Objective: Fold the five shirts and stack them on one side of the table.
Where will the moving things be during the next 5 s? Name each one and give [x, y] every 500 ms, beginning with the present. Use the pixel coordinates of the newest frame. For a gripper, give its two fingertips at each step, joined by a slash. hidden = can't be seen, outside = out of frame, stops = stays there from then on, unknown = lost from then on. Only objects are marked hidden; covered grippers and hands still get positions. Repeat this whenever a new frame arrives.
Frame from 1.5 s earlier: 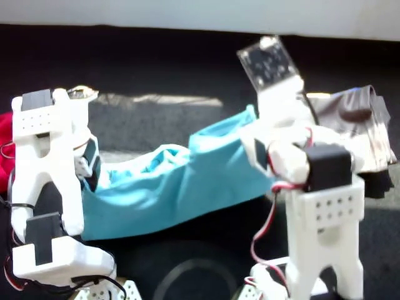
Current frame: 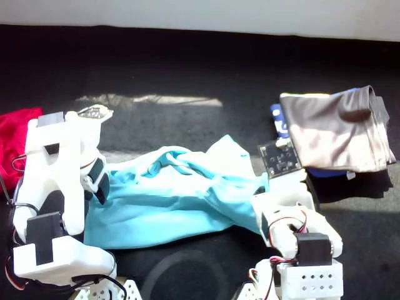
turquoise T-shirt: [175, 194] [175, 194] [175, 194] [175, 194] [175, 194] [174, 187] [173, 179] [174, 170] [182, 155] [189, 140] [196, 141]
left gripper: [80, 197]/[102, 204] [80, 198]/[101, 203] [79, 198]/[100, 203] [80, 198]/[101, 202] [87, 195]/[108, 201] [80, 179]/[95, 183] [72, 163]/[82, 165] [62, 147]/[68, 147] [44, 129]/[49, 131] [25, 112]/[31, 115] [24, 112]/[30, 115]
right gripper: [264, 187]/[271, 186] [264, 187]/[271, 186] [264, 187]/[271, 186] [264, 187]/[271, 186] [264, 187]/[271, 186] [265, 169]/[272, 168] [266, 151]/[274, 150] [273, 130]/[281, 128] [303, 93]/[313, 94] [332, 57]/[345, 59] [342, 44]/[356, 47]

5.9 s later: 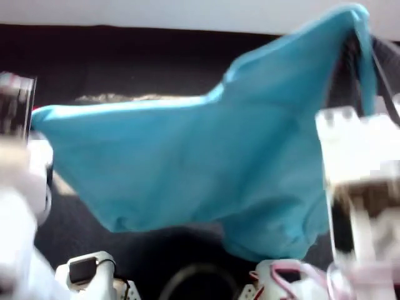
turquoise T-shirt: [209, 149] [197, 119] [198, 126] [204, 156] [206, 182] [187, 144] [176, 124] [176, 127] [178, 136] [180, 141] [180, 146]
left gripper: [31, 121]/[37, 122] [38, 90]/[45, 91] [22, 105]/[28, 106] [9, 133]/[15, 134] [11, 149]/[17, 151] [36, 102]/[42, 104] [46, 69]/[52, 70] [70, 71]/[76, 73] [91, 93]/[96, 95] [96, 104]/[102, 106] [91, 106]/[107, 108]
right gripper: [352, 31]/[366, 34] [299, 0]/[310, 0] [325, 20]/[337, 23] [351, 65]/[366, 69] [354, 86]/[369, 90] [287, 16]/[299, 16] [251, 2]/[259, 0] [240, 22]/[247, 19] [236, 45]/[242, 42] [235, 58]/[243, 55] [241, 71]/[255, 68]

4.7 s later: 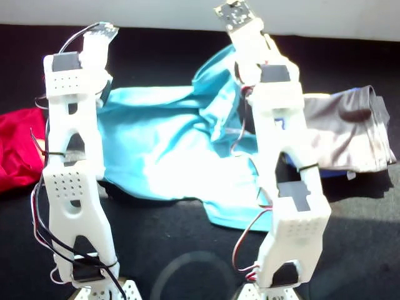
left gripper: [96, 105]/[102, 107] [88, 106]/[110, 109] [68, 121]/[94, 125] [75, 182]/[102, 185] [86, 179]/[112, 182] [98, 177]/[121, 179] [106, 176]/[126, 177] [112, 177]/[125, 178] [113, 176]/[121, 177] [99, 169]/[104, 171] [85, 170]/[91, 172]
right gripper: [235, 61]/[243, 59] [246, 78]/[263, 75] [262, 74]/[282, 71] [270, 89]/[291, 86] [271, 95]/[291, 92] [272, 101]/[292, 98] [273, 104]/[292, 102] [273, 105]/[292, 102] [273, 105]/[292, 103] [273, 105]/[292, 103] [203, 136]/[222, 130]

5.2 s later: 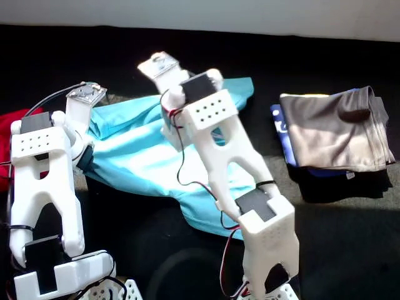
left gripper: [80, 171]/[86, 172] [79, 178]/[90, 181] [75, 187]/[93, 191] [81, 194]/[106, 200] [104, 193]/[127, 197] [110, 181]/[128, 185] [104, 164]/[113, 165] [94, 153]/[101, 155] [86, 166]/[102, 169] [93, 183]/[115, 188] [99, 188]/[111, 192]
right gripper: [175, 148]/[194, 141] [196, 164]/[209, 159] [216, 168]/[225, 165] [227, 160]/[233, 158] stops

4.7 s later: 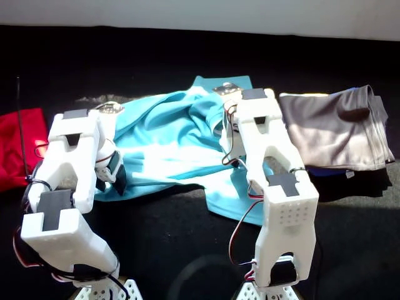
left gripper: [101, 191]/[122, 196] [98, 187]/[104, 189] [79, 186]/[85, 188] [69, 202]/[82, 204] [64, 204]/[86, 207] [76, 211]/[98, 215] [79, 210]/[93, 213] [81, 208]/[88, 209] stops
right gripper: [227, 160]/[234, 157] [227, 160]/[234, 157] [231, 161]/[243, 157] [237, 177]/[257, 172] [240, 199]/[259, 193] [240, 199]/[259, 193] [240, 199]/[259, 193] [238, 203]/[255, 197] [234, 212]/[247, 208] [230, 222]/[239, 219] [240, 206]/[247, 204]

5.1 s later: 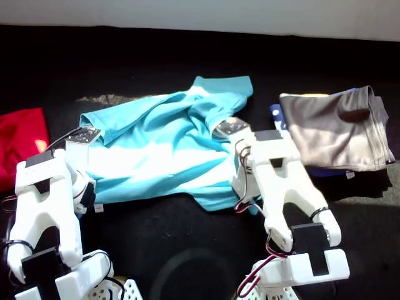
turquoise T-shirt: [172, 149] [177, 126] [177, 101] [180, 111] [189, 145] [190, 150] [189, 159] [188, 167] [175, 131] [166, 123] [170, 137]
left gripper: [81, 208]/[88, 209] [64, 166]/[70, 167] [33, 98]/[39, 100] [6, 79]/[10, 81] [0, 103]/[2, 105] [1, 121]/[5, 123] [3, 132]/[8, 134] [4, 143]/[11, 145] [54, 89]/[59, 91] [52, 60]/[58, 61] [74, 89]/[81, 91]
right gripper: [243, 202]/[250, 199] [252, 133]/[259, 130] [288, 61]/[297, 60] [340, 45]/[353, 46] [375, 67]/[393, 70] [368, 78]/[385, 81] [351, 72]/[367, 72] [334, 65]/[350, 62] [267, 26]/[276, 24] [251, 27]/[259, 25] [236, 68]/[243, 66]

